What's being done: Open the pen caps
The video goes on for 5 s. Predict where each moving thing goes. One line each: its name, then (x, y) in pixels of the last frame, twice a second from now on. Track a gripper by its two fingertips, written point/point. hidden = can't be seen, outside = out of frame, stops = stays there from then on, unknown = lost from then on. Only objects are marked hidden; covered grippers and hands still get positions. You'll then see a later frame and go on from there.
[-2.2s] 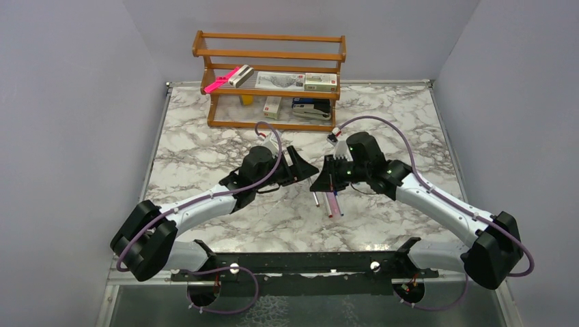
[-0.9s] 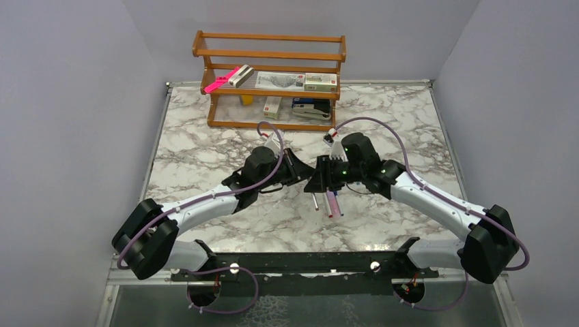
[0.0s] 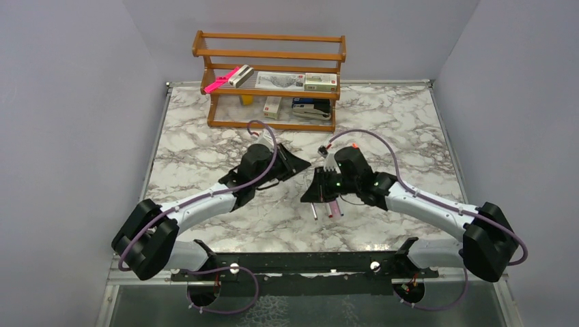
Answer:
white pen with brown tip: (312, 204) (319, 212) (332, 188) (345, 164) stops
brown pen cap: hidden (295, 150) hidden hidden hidden hidden hidden hidden (288, 170) stops
robot's left gripper: (308, 164)/(309, 163) (291, 149)/(292, 148) (281, 163)/(283, 163) (279, 172)/(281, 172) (279, 174)/(280, 173) (279, 174)/(280, 174) (277, 173)/(279, 173) (269, 166)/(272, 166) (263, 170)/(271, 168) (261, 165)/(282, 161) (262, 175)/(283, 171)
robot's right gripper: (302, 199)/(304, 199) (307, 211)/(308, 210) (330, 173)/(332, 172) (342, 158)/(345, 157) (344, 164)/(347, 163) (342, 164)/(348, 162) (340, 159)/(347, 157) (335, 174)/(341, 173) (335, 181)/(341, 180) (338, 188)/(344, 187) (339, 198)/(344, 197)

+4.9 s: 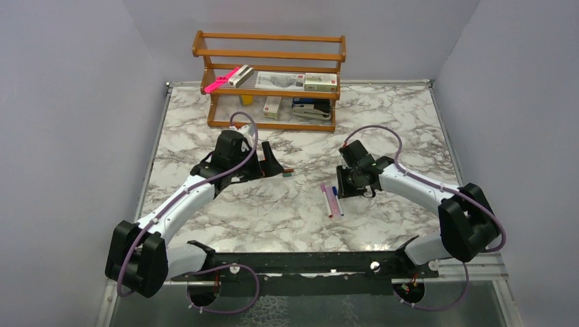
white pen with blue tip: (338, 201) (340, 201) (339, 201) (331, 181) (325, 183) (322, 187) (321, 188) (320, 191) (323, 191) stops
blue pen cap: (335, 191) (335, 191) hidden (327, 166) (322, 169) hidden hidden hidden hidden hidden hidden
robot's left gripper: (262, 173)/(283, 169) (263, 177)/(283, 173) (268, 176)/(287, 172) (297, 182)/(312, 178) (306, 179)/(322, 173) (312, 179)/(329, 171) (319, 177)/(329, 173) (325, 178)/(326, 177) stops
robot's right gripper: (339, 196)/(345, 196) (338, 204)/(344, 203) (339, 201)/(341, 201) (330, 179)/(331, 179) (324, 183)/(325, 183) (321, 186)/(322, 186) (319, 188)/(321, 188) (319, 190)/(320, 189) (318, 191)/(326, 190) (318, 192)/(325, 192) (318, 196)/(320, 196)

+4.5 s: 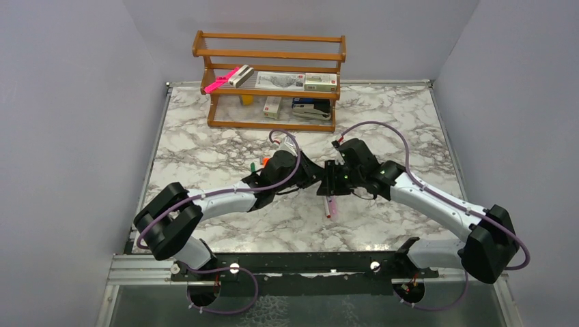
white pen with blue tip: (327, 188) (327, 191) (327, 195) (330, 187) (336, 163) (340, 165) (343, 168) (342, 168) (341, 168) hidden (341, 168)
robot's left gripper: (328, 174)/(330, 173) (327, 176)/(329, 175) (314, 161)/(316, 159) (306, 168)/(307, 167) (291, 173)/(293, 173) (286, 178)/(288, 178) (286, 179)/(288, 179) (282, 176)/(284, 175) (272, 169)/(275, 168) (265, 170)/(268, 169) (260, 169)/(267, 167)
robot's right gripper: (318, 192)/(325, 192) (318, 196)/(320, 195) (319, 207)/(321, 207) (324, 186)/(326, 186) (332, 167)/(334, 167) (341, 166)/(343, 165) (344, 172)/(349, 170) (343, 172)/(349, 170) (341, 172)/(347, 170) (333, 177)/(339, 175) (336, 191)/(341, 189)

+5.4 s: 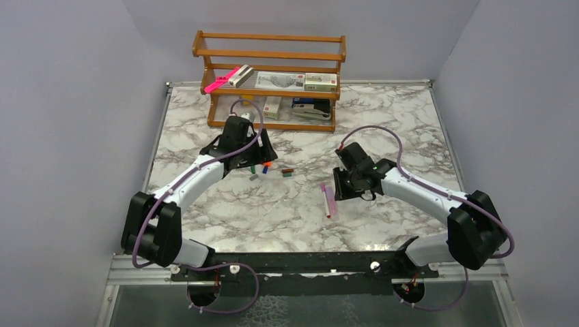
pink highlighter: (332, 201) (331, 201) (331, 201) (323, 190) (306, 182) (297, 185) (295, 188) (296, 192) stops
lilac highlighter cap: (328, 188) (327, 188) (327, 189) (319, 178) (302, 170) (292, 174) hidden hidden (292, 182) stops
robot's left gripper: (259, 160)/(276, 156) (262, 169)/(282, 163) (265, 173)/(284, 167) (273, 176)/(289, 171) (279, 177)/(289, 171) (283, 174)/(291, 167) (292, 178)/(301, 171) (296, 173)/(301, 168) stops
robot's right gripper: (336, 198)/(342, 197) (332, 202)/(341, 201) (330, 204)/(335, 204) (331, 198)/(334, 197) (304, 184)/(306, 184) (295, 190)/(295, 190) (291, 187)/(291, 187) stops

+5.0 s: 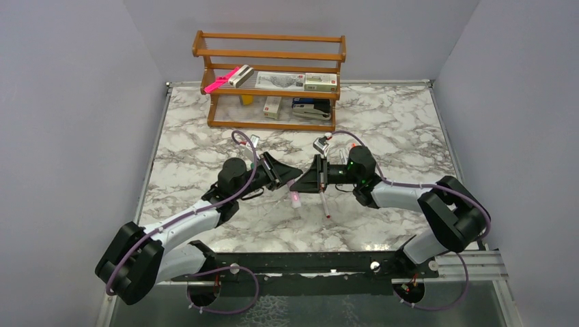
pink highlighter: (295, 193) (298, 194) (301, 189) (305, 194) (307, 194) (308, 212) (304, 208) (307, 202) stops
lilac highlighter cap: (292, 182) (295, 182) hidden hidden hidden hidden hidden (279, 164) stops
robot's left gripper: (300, 172)/(302, 171) (304, 172)/(305, 170) (310, 169)/(311, 168) (311, 173)/(313, 172) (310, 177)/(312, 175) (284, 150)/(285, 148) (276, 149)/(278, 147) (276, 162)/(278, 161) stops
robot's right gripper: (290, 188)/(291, 189) (292, 191)/(294, 193) (290, 191)/(291, 192) (293, 197)/(294, 198) (294, 200)/(294, 201) (295, 221)/(296, 221) (293, 218)/(294, 218) (297, 206)/(299, 206) (298, 208)/(300, 208) (300, 212)/(302, 211) (300, 213)/(303, 213)

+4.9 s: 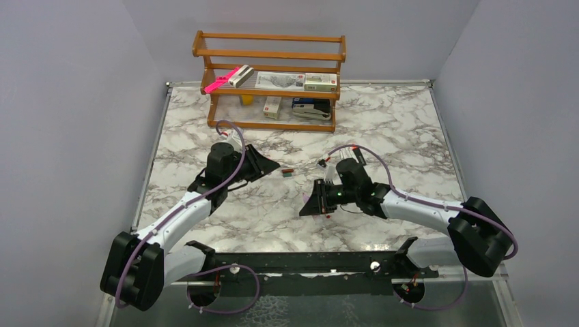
pink highlighter: (310, 206) (304, 196) (304, 179) (324, 158) (333, 162) (338, 167) (339, 171) (339, 171) hidden hidden hidden
lilac highlighter cap: (280, 167) (280, 168) (280, 168) hidden hidden hidden hidden hidden hidden (262, 175) (264, 176)
robot's left gripper: (276, 165)/(278, 164) (275, 166)/(278, 164) (276, 168)/(278, 166) (273, 173)/(276, 172) (274, 175)/(277, 174) (274, 175)/(277, 174) (274, 172)/(277, 171) (265, 169)/(269, 168) (260, 174)/(264, 173) (258, 171)/(264, 170) (256, 167)/(265, 165)
robot's right gripper: (301, 213)/(303, 213) (300, 213)/(302, 213) (292, 183)/(294, 183) (321, 164)/(324, 164) (338, 169)/(342, 168) (337, 170)/(344, 168) (340, 166)/(347, 164) (329, 176)/(336, 175) (324, 191)/(331, 190) stops

